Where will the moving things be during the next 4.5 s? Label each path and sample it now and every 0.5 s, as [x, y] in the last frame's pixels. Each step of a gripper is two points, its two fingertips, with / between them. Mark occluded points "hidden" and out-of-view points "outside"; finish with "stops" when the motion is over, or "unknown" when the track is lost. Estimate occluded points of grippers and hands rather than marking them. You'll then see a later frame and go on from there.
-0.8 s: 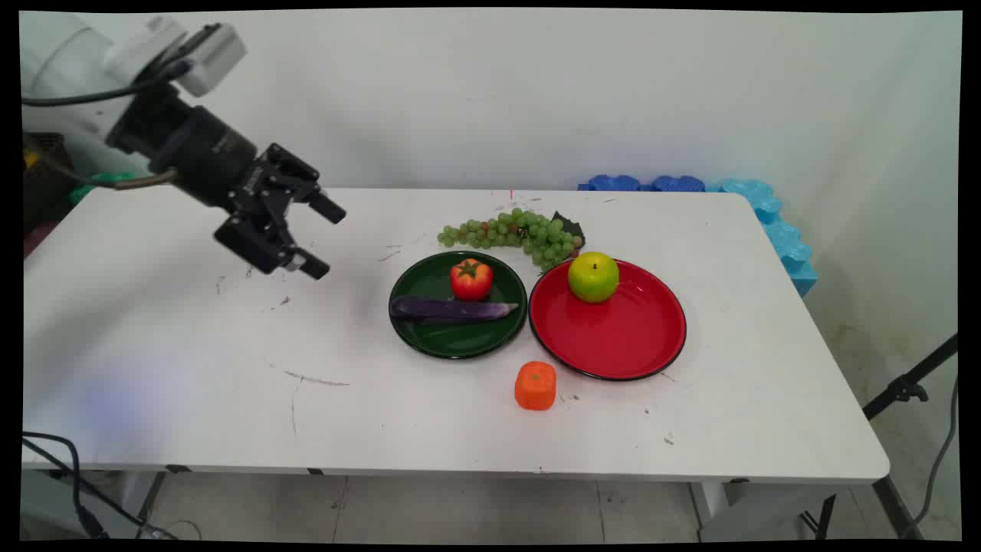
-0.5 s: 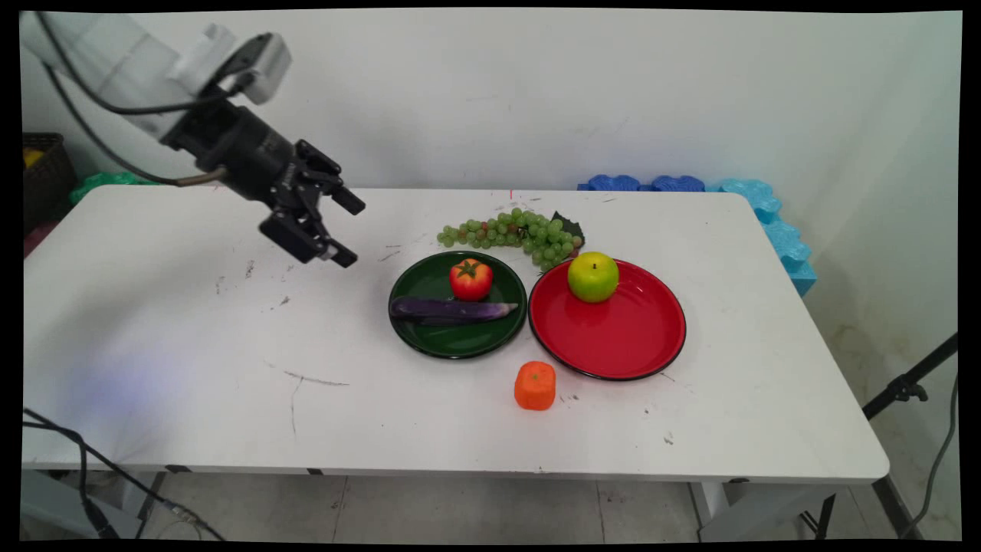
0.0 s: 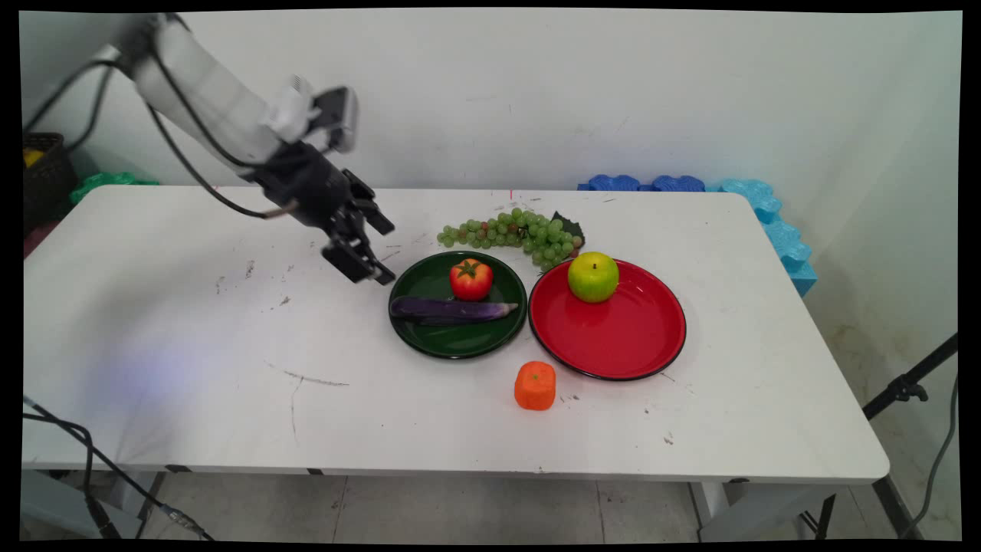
purple eggplant: [452, 310] [452, 310] [452, 310] [452, 310] [462, 303] [472, 296] [490, 323] [510, 359] [518, 389] [520, 415]
robot gripper: [389, 281]/[389, 230] [408, 304]/[418, 256] [428, 327]/[438, 282] [435, 329]/[443, 294] [446, 320]/[452, 290] [458, 310]/[461, 286] [471, 339]/[474, 313] [486, 377]/[489, 349] [492, 408]/[495, 378] [495, 436]/[497, 405]

